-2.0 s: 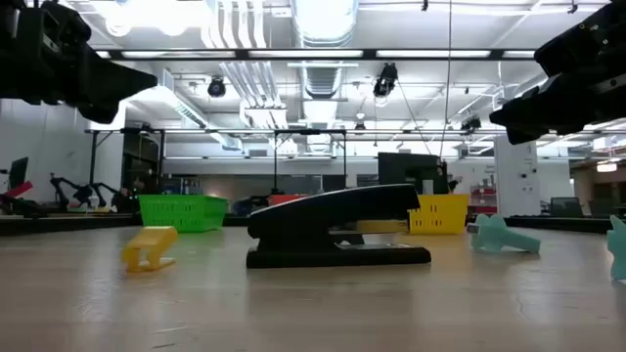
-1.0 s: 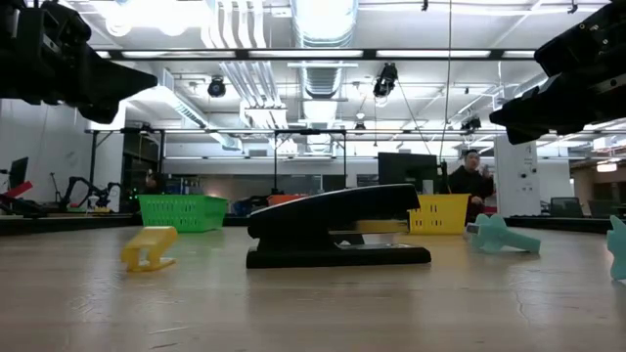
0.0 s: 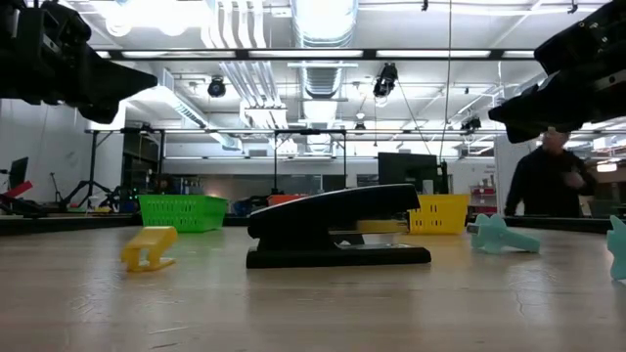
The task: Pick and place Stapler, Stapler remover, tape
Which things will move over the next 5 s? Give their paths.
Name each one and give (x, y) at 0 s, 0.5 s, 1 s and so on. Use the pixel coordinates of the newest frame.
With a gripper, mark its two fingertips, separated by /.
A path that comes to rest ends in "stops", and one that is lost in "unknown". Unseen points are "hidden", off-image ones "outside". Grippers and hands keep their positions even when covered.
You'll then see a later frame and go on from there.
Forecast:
teal staple remover: (503, 236) (503, 236) (503, 236) (503, 236) (502, 236) (493, 232) (481, 215) (445, 166) (430, 163) (420, 192) hidden
robot's right gripper: (490, 114)/(490, 114) (490, 78)/(490, 78) (496, 142)/(484, 161) (479, 199)/(467, 208) (488, 230)/(478, 234) (478, 225)/(472, 228) (471, 222)/(471, 222) (435, 157)/(435, 157) (429, 155)/(429, 155) (421, 189)/(421, 189) (421, 202)/(421, 201)

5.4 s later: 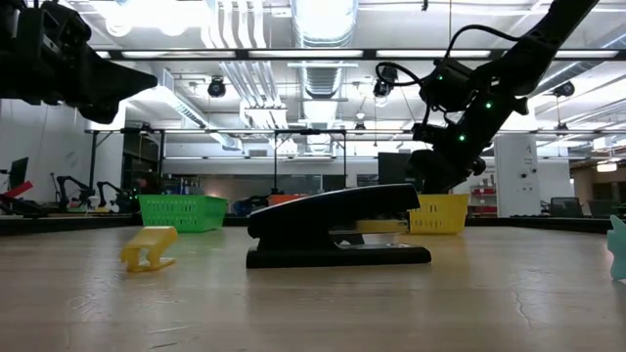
teal staple remover: (620, 249) (620, 249) (620, 249) (620, 249) (620, 249) (620, 249) (620, 249) (620, 249) (616, 248) (603, 247) (564, 213)
robot's right gripper: (420, 201)/(422, 201) (403, 163)/(407, 166) (460, 116)/(443, 128) (513, 87)/(486, 106) (551, 58)/(494, 91) (580, 114)/(508, 144) outside/(551, 217) outside/(568, 245) outside/(585, 249) (606, 244)/(605, 244) (546, 194)/(546, 194)

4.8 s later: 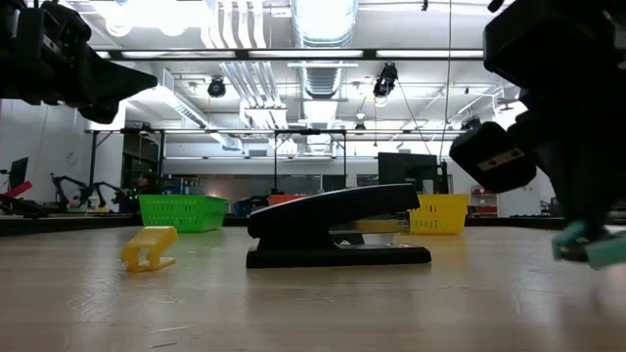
teal staple remover: (595, 246) (518, 163) (463, 151) (408, 138) (416, 159) (425, 174) (425, 183) hidden hidden hidden hidden
robot's right gripper: (580, 216)/(580, 216) (492, 150)/(492, 150) (428, 110)/(428, 110) (409, 127)/(409, 127) (414, 143)/(414, 143) (434, 164)/(434, 164) (432, 172)/(432, 172) (434, 181)/(434, 181) (430, 188)/(430, 188) (423, 206)/(425, 204) (409, 168)/(413, 166)

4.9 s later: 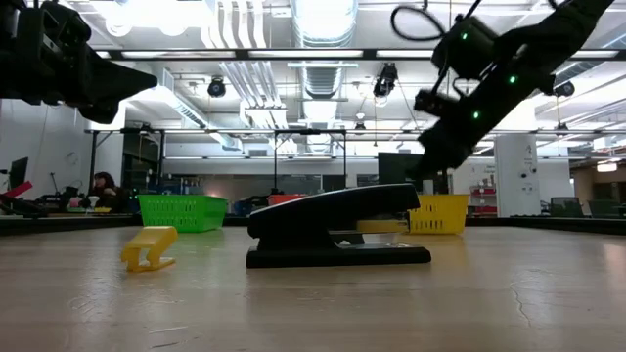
small black staple remover: (341, 236) (341, 236) (341, 236) (341, 236) (341, 236) (341, 236) (341, 236) (341, 236) (337, 234) (332, 212) (346, 188)
robot's right gripper: (411, 178)/(415, 175) (398, 150)/(400, 151) (386, 111)/(380, 120) (350, 166)/(345, 175) (335, 177)/(331, 183) (330, 198)/(327, 202) (326, 200)/(325, 202) (325, 215)/(324, 217) (326, 220)/(326, 220) (329, 196)/(329, 196) (348, 167)/(348, 167)

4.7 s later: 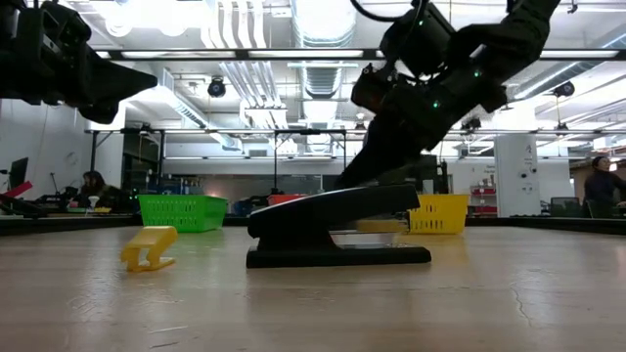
small black staple remover: (332, 198) (355, 182) (382, 170) (422, 172) (428, 176) (429, 181) (431, 198) (435, 214) (437, 224) stops
robot's right gripper: (337, 184)/(337, 184) (356, 159)/(356, 160) (384, 153)/(384, 153) (423, 157)/(423, 157) (431, 161)/(431, 161) (432, 166)/(432, 166) (433, 183)/(433, 183) (420, 174)/(425, 173) (491, 102)/(481, 116) outside outside

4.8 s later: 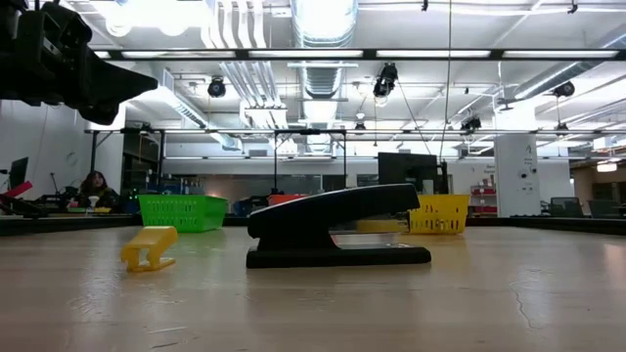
green tape roll: hidden hidden hidden hidden hidden (600, 61) (514, 47) (460, 47) hidden hidden hidden
robot's left gripper: (152, 94)/(151, 93) (152, 94)/(151, 93) (152, 94)/(151, 94) (152, 94)/(152, 94) (152, 95)/(152, 94) (153, 38)/(153, 37) outside outside outside outside outside
robot's right gripper: outside outside outside outside outside (585, 59)/(579, 61) (495, 64)/(493, 64) (452, 49)/(451, 48) (442, 6)/(440, 5) outside outside

